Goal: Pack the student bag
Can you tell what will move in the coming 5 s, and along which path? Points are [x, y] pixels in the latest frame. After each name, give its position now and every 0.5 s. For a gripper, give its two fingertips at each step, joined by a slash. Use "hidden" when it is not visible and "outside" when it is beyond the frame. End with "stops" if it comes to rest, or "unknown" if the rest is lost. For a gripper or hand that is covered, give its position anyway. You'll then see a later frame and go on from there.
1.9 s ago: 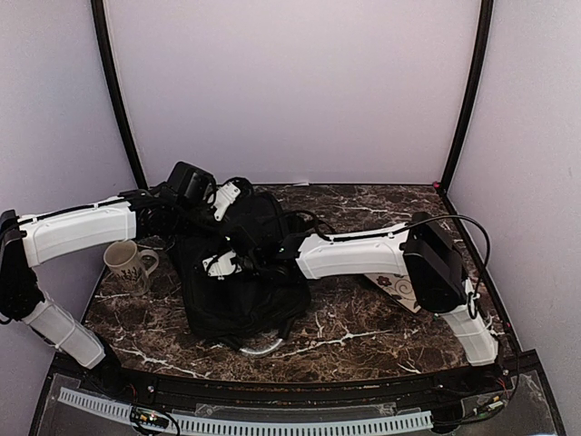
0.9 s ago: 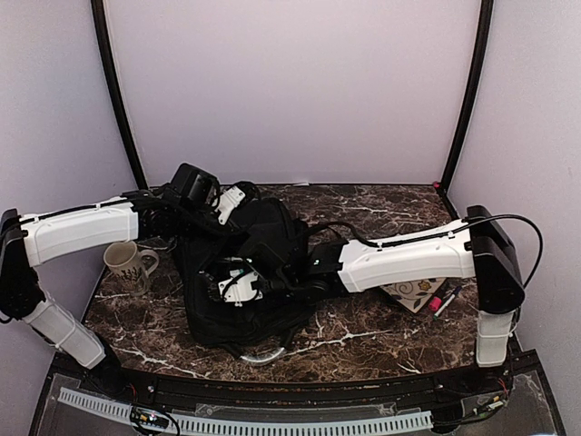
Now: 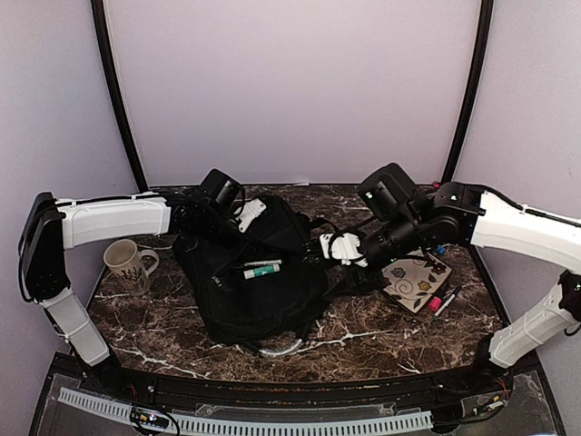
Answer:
green and white glue stick: [261, 271] [264, 272] hidden hidden hidden [269, 257] stops
black highlighter with blue cap: [431, 243] [431, 243] hidden hidden [431, 243] [431, 243] [431, 243] [431, 243] [432, 242] [431, 231] [394, 219]
left gripper: [248, 246]/[251, 243] [249, 277]/[262, 272] [238, 270]/[252, 265] [235, 268]/[248, 263] [241, 261]/[247, 259] [242, 259]/[246, 258] [246, 266]/[251, 264] [246, 269]/[251, 267] [246, 270]/[251, 268] stops
right gripper: [328, 295]/[348, 289] [331, 309]/[350, 302] [325, 317]/[350, 313] [339, 301]/[363, 298] [376, 239]/[397, 245] [411, 216]/[427, 225] [424, 227]/[435, 234] [427, 236]/[437, 241] [428, 240]/[435, 243] [429, 231]/[436, 231] [393, 223]/[400, 219]

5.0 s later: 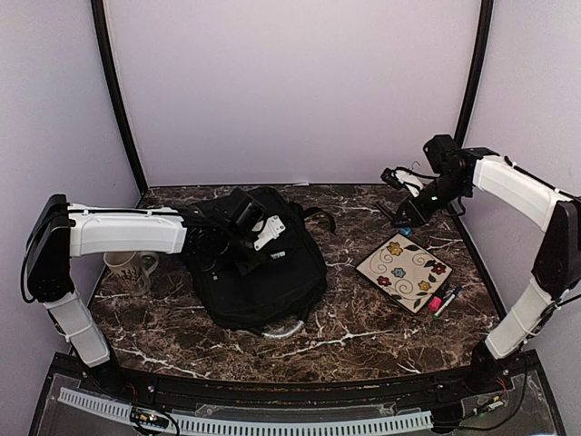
green and white glue stick: [269, 257] hidden [266, 256] hidden hidden hidden [252, 263] [252, 263] [251, 263] [251, 262] [249, 243]
black highlighter with blue cap: [393, 219] [353, 255] [310, 279] hidden hidden hidden hidden hidden hidden hidden hidden
left gripper: [242, 272]/[247, 270] [240, 267]/[245, 265] [236, 258]/[241, 256] [235, 240]/[240, 238] [234, 235]/[239, 232] [238, 230]/[244, 226] [230, 271]/[245, 259] [251, 319]/[263, 305] [266, 345]/[272, 331] [270, 339]/[273, 333] [267, 316]/[270, 311]
right gripper: [392, 223]/[399, 219] [355, 259]/[361, 254] [310, 283]/[314, 277] [266, 284]/[270, 278] [252, 276]/[256, 270] [245, 258]/[250, 251] [253, 261]/[258, 254] [258, 264]/[264, 257] [260, 265]/[266, 259] [260, 264]/[266, 258] [260, 244]/[267, 241]

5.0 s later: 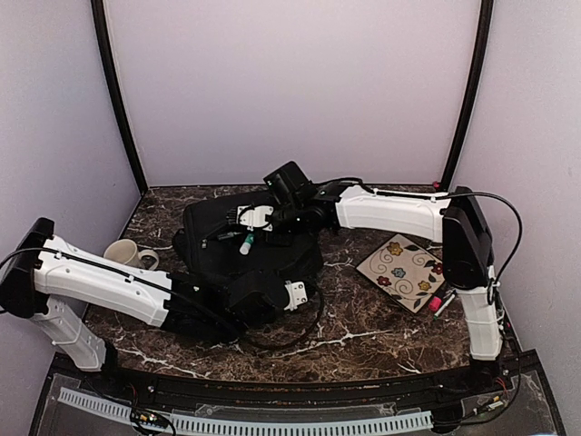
black backpack: [250, 254] [249, 261] [249, 274] [249, 285] [252, 286] [254, 286] [257, 287] [256, 284] [256, 282] [260, 278] [261, 274]
green and white glue stick: [249, 241] [243, 249] [245, 271] [246, 290] [249, 288] [252, 287] [254, 286] [254, 284] [254, 283] [260, 279] [264, 274]
black highlighter with blue cap: hidden hidden hidden hidden hidden hidden [263, 266] [264, 265] [265, 264] [268, 260] [270, 255]
slim white pen: [232, 234] [230, 233] hidden hidden hidden hidden [241, 273] [241, 271] [241, 269] hidden [249, 264]
left gripper: [267, 314]/[270, 309] [257, 319]/[260, 313] [251, 349]/[254, 344] [243, 373]/[248, 368] [227, 349]/[233, 341] [210, 325]/[219, 315] [195, 302]/[206, 290] [208, 290]/[218, 279] [221, 279]/[230, 268] [234, 257]/[237, 254] [239, 248]/[242, 245]
right gripper: [261, 243]/[267, 239] [254, 245]/[260, 242] [255, 267]/[262, 265] [257, 285]/[263, 283] [256, 273]/[263, 271] [256, 261]/[262, 260] [256, 250]/[262, 249] [264, 247]/[271, 247] [272, 244]/[280, 245] [289, 307]/[308, 304] [275, 352]/[287, 344]

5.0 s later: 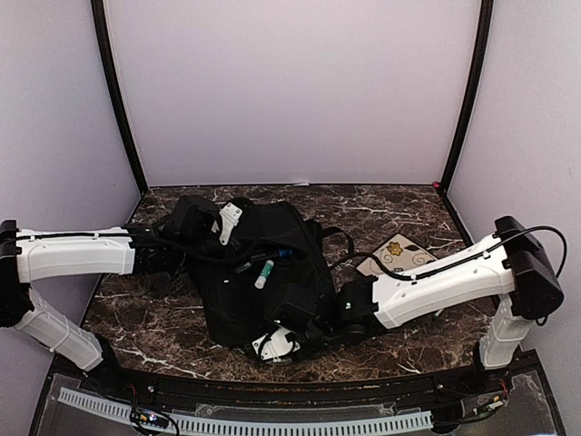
black backpack: [261, 274] [256, 252] [261, 262] [267, 271] stops
green and white glue stick: [264, 274] [255, 228] hidden hidden hidden hidden hidden [263, 269] [263, 268] [261, 258] [261, 258]
white marker with green tip: [447, 302] [447, 302] [447, 302] [447, 302] [447, 302] [447, 302] [447, 302] [446, 305] [431, 305] [367, 281] [292, 255]
left gripper: [239, 248]/[242, 244] [237, 233]/[240, 229] [239, 235]/[242, 231] [241, 237]/[244, 234] [240, 242]/[244, 238] [240, 246]/[244, 242] [240, 250]/[243, 247] stops
right gripper: [274, 353]/[286, 345] [269, 292]/[279, 288] [303, 289]/[317, 286] [336, 287]/[355, 284] [368, 294]/[387, 292] [401, 301]/[418, 300] [433, 308]/[449, 307] [438, 310]/[449, 309] [428, 308]/[432, 303] [365, 284]/[370, 279] [285, 265]/[289, 261]

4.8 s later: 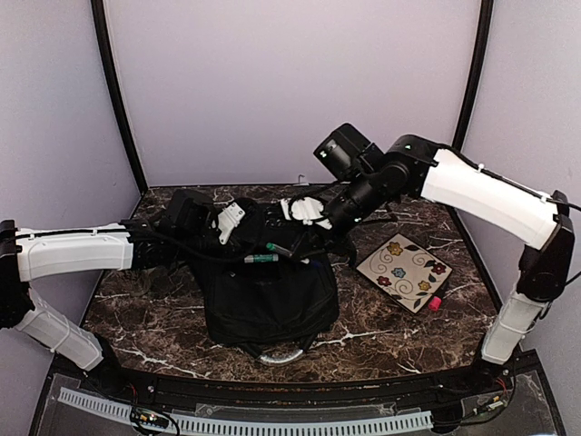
white marker with green tip: [292, 255] hidden hidden hidden hidden [257, 266] stops
black highlighter with pink cap: [439, 296] [439, 296] [439, 296] [439, 296] [439, 296] [439, 296] [439, 296] [439, 296] [440, 295] [443, 292] [449, 284]
right gripper: [292, 258]/[297, 253] [269, 282]/[273, 277] [254, 280]/[258, 274] [248, 268]/[253, 262] [270, 286]/[278, 279] [321, 306]/[336, 302] [366, 302]/[381, 304] [410, 297]/[425, 304] [435, 293]/[449, 302] [439, 289]/[450, 297] [446, 280]/[455, 285]

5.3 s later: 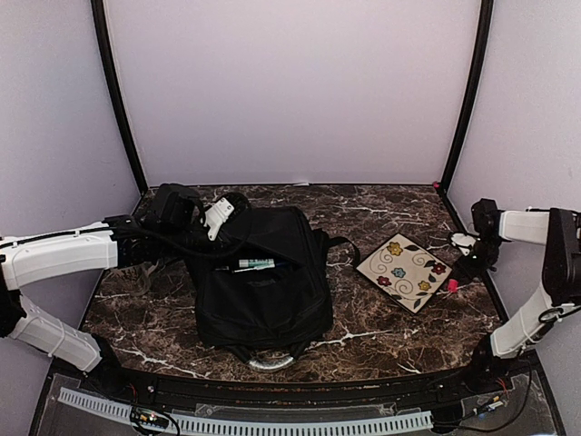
black highlighter with pink cap: [454, 277] [453, 277] [452, 278] [457, 283] [461, 281] [465, 277] [461, 257] [388, 233] [320, 225] hidden hidden
right gripper: [451, 272]/[459, 276] [449, 271]/[458, 277] [448, 270]/[458, 277] [451, 279]/[464, 284] [455, 278]/[466, 280] [459, 274]/[468, 275] [457, 255]/[465, 255] [386, 234]/[393, 232] [296, 257]/[301, 252] [257, 286]/[261, 279] [241, 279]/[245, 272]

